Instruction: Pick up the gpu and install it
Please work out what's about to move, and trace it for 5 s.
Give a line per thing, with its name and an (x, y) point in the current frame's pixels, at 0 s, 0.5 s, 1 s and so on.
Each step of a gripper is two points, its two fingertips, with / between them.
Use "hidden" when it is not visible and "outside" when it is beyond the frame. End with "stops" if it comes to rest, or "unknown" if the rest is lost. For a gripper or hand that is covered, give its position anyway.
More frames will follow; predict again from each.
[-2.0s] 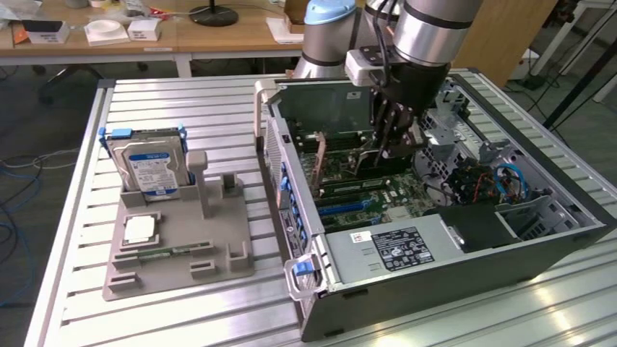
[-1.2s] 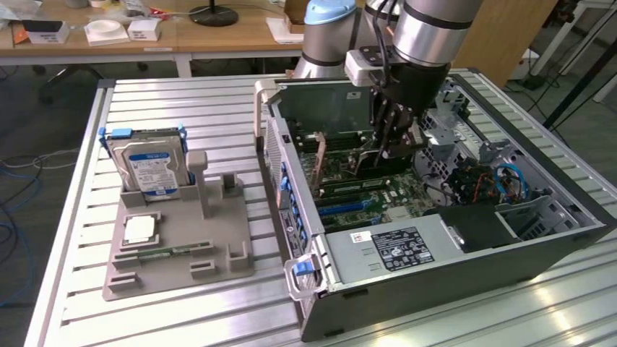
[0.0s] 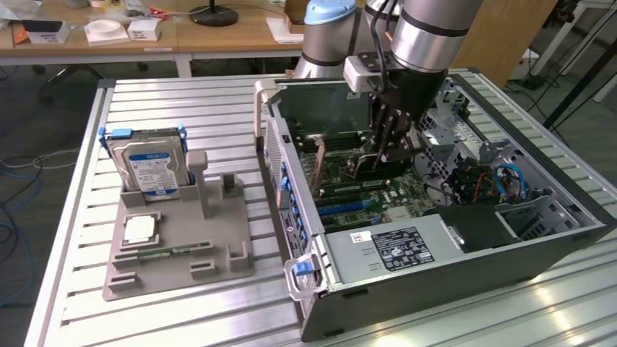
graphics card with black heatsink: (362, 171) (360, 173) (359, 175) (357, 178) (355, 181) (352, 184) (351, 186) (351, 186) (350, 187) (348, 189) (347, 192)
gripper: (375, 159)/(379, 167) (374, 162)/(378, 170) (372, 165)/(376, 173) (370, 169)/(374, 176) (368, 173)/(371, 180) (364, 176)/(368, 183) (363, 178)/(366, 185) (363, 178)/(366, 185) (363, 178)/(366, 186) (362, 179)/(365, 187) (357, 184)/(360, 192)

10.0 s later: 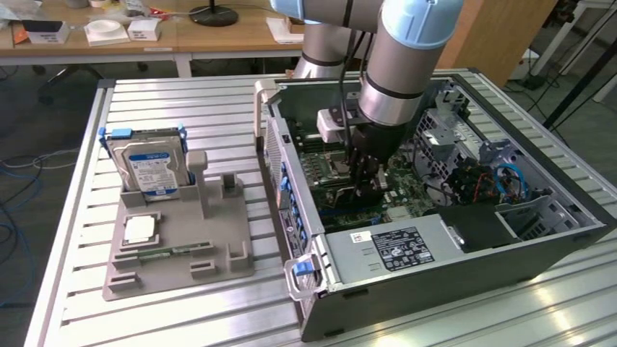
gripper: (352, 192)/(355, 200) (352, 192)/(355, 200) (352, 192)/(355, 200) (351, 193)/(354, 200) (351, 193)/(354, 200) (350, 191)/(355, 202) (349, 186)/(357, 206) (351, 178)/(360, 199) (353, 171)/(363, 192) (353, 171)/(363, 192) (355, 176)/(360, 188)

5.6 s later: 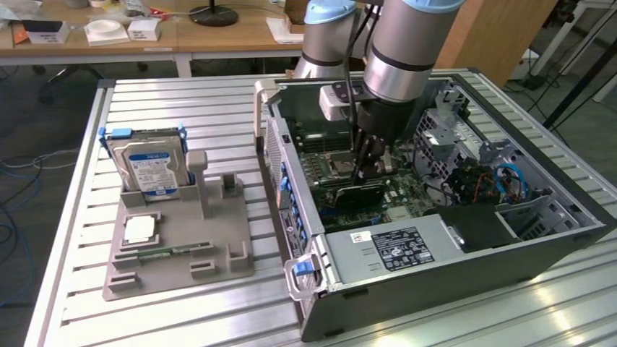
gripper: (357, 182)/(358, 183) (357, 182)/(357, 182) (357, 182)/(357, 182) (357, 182)/(357, 182) (356, 182)/(356, 182) (353, 180)/(353, 180) (349, 180)/(349, 180) (346, 180)/(346, 181) (344, 181)/(345, 181) stops

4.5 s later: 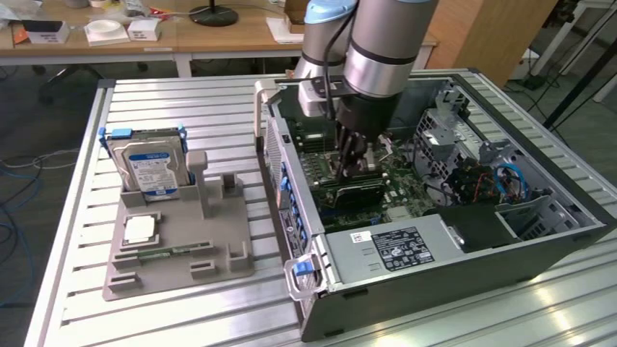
gripper: (343, 181)/(343, 181) (341, 181)/(341, 181) (339, 181)/(340, 182) (338, 182)/(338, 182) (336, 182)/(336, 182) (334, 182)/(335, 182) (333, 182)/(333, 183) (331, 183)/(331, 183) (329, 183)/(329, 183) stops

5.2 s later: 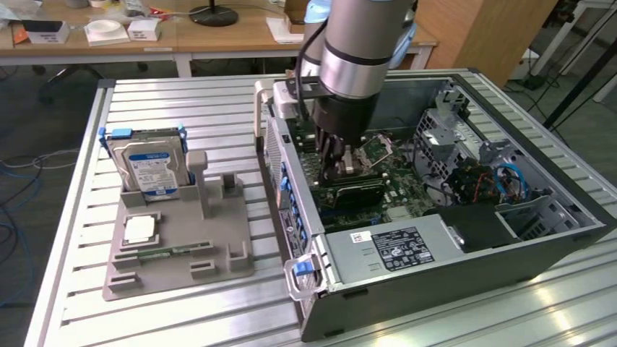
gripper: (325, 183)/(325, 184) (322, 184)/(322, 184) (318, 182)/(319, 182) (313, 182)/(313, 182) (311, 182)/(311, 182) stops

